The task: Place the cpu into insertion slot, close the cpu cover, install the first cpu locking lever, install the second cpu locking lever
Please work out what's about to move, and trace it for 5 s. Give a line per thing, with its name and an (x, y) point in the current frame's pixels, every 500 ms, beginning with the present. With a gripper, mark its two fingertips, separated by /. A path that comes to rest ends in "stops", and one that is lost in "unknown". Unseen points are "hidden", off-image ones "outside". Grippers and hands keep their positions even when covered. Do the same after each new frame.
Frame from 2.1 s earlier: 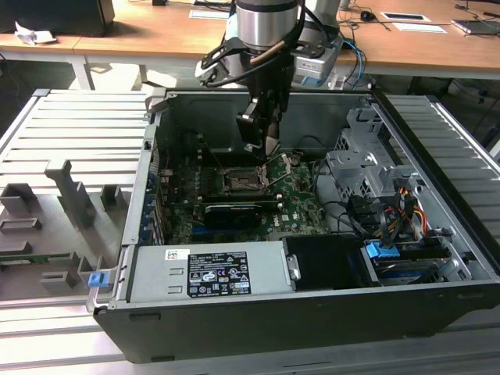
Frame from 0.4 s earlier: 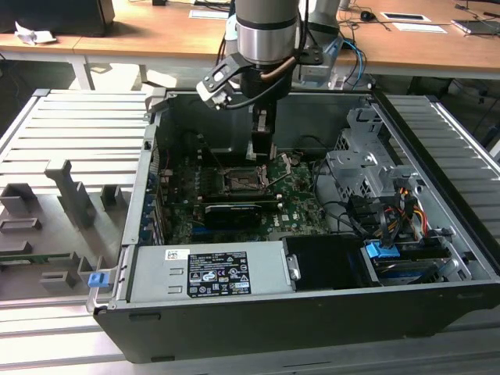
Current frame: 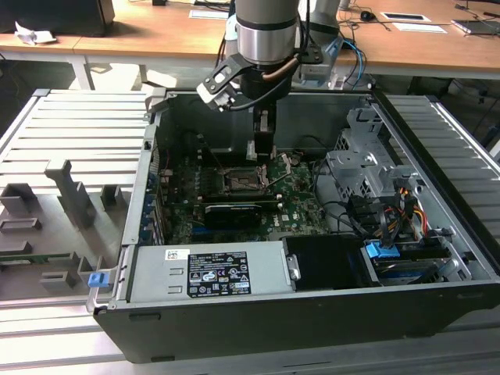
silver CPU chip: (262, 151) (262, 151) (262, 151) (262, 151) (260, 152) (257, 154) (254, 156) (247, 164) (246, 167) stops
gripper: (263, 164)/(264, 147) (263, 164)/(264, 147) (263, 165)/(264, 147) (263, 165)/(263, 147) (262, 167)/(260, 150) (260, 168)/(258, 150) (257, 169)/(255, 151) (250, 180)/(247, 162) stops

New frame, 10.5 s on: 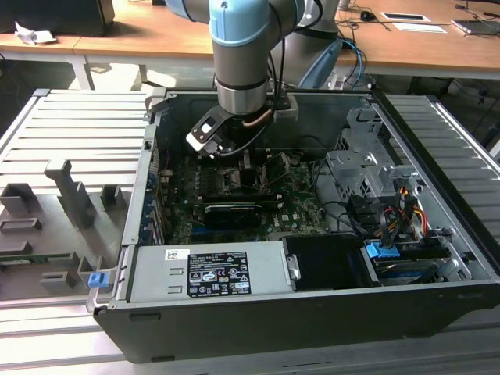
gripper: (246, 192)/(244, 175) (246, 192)/(244, 176) (246, 192)/(244, 176) (247, 193)/(244, 175) (247, 194)/(244, 173) (247, 193)/(244, 172) (246, 191)/(243, 170) (245, 189)/(243, 168) (240, 189)/(237, 167) (233, 188)/(231, 166) (233, 184)/(231, 162)

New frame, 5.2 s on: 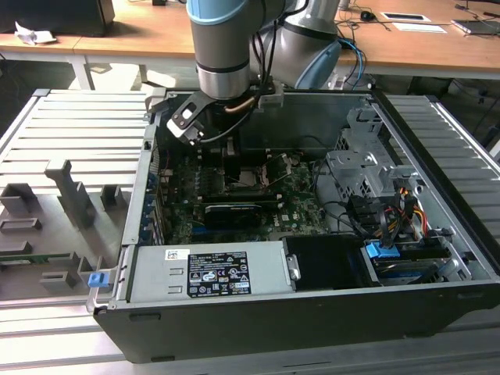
gripper: (232, 183)/(230, 162) (229, 183)/(228, 162) (227, 183)/(225, 162) (226, 184)/(224, 163) (234, 184)/(232, 162) (235, 183)/(233, 162) (236, 182)/(234, 161) (240, 177)/(239, 168) (243, 173)/(243, 173) stops

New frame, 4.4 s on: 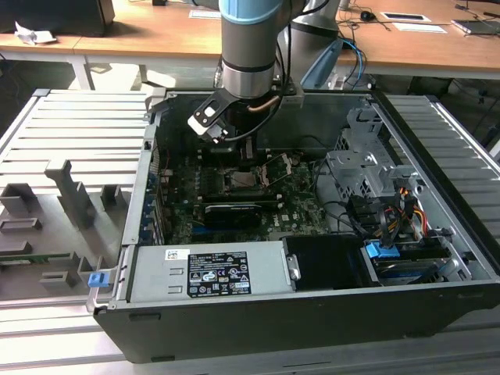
gripper: (244, 173)/(244, 173) (245, 173)/(245, 173) (245, 172)/(245, 172) (245, 172)/(245, 171) (246, 172)/(246, 171) (246, 172)/(246, 171) (246, 166)/(246, 166) (247, 164)/(247, 163) (248, 162)/(248, 161) (248, 161)/(248, 161) (249, 158)/(249, 157)

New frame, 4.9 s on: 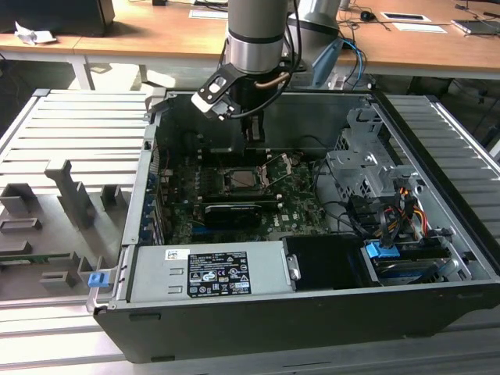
gripper: (249, 158)/(249, 158) (249, 157)/(249, 156) (249, 155)/(249, 155) (249, 155)/(249, 154) (249, 154)/(249, 154) (249, 154)/(249, 153) (249, 153)/(249, 153) (249, 152)/(249, 151) (250, 149)/(250, 149) (252, 148)/(252, 148) (254, 148)/(254, 148)

